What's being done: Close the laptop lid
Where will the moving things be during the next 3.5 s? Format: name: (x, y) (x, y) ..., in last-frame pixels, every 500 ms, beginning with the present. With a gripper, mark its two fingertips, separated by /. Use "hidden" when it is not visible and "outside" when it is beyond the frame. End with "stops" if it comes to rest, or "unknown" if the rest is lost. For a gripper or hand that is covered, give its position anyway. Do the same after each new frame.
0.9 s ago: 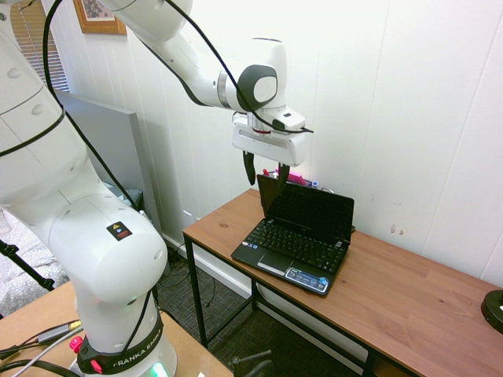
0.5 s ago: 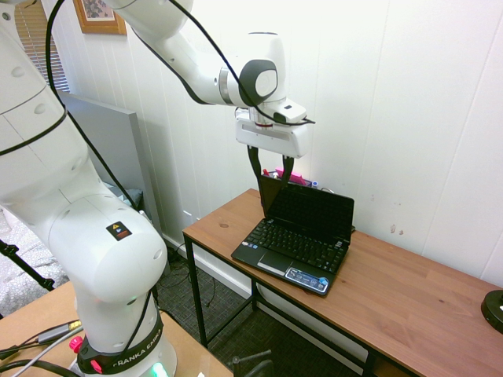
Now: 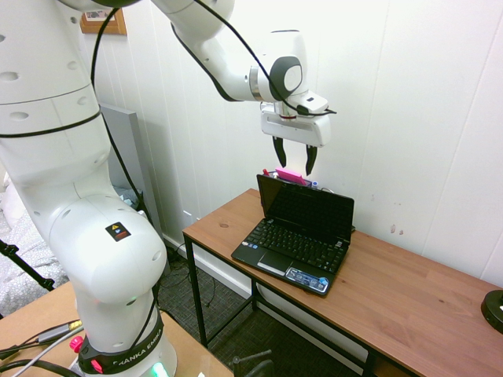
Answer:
black laptop lid: (307, 208) (307, 208) (307, 208) (304, 210) (298, 225) (293, 238) (292, 246) (291, 253)
gripper: (310, 174)/(287, 166) (318, 187)/(297, 178) (312, 195)/(301, 190) (304, 201)/(301, 200) (287, 220)/(287, 220) (281, 234)/(281, 234) (277, 246)/(277, 246) (280, 252)/(280, 252)

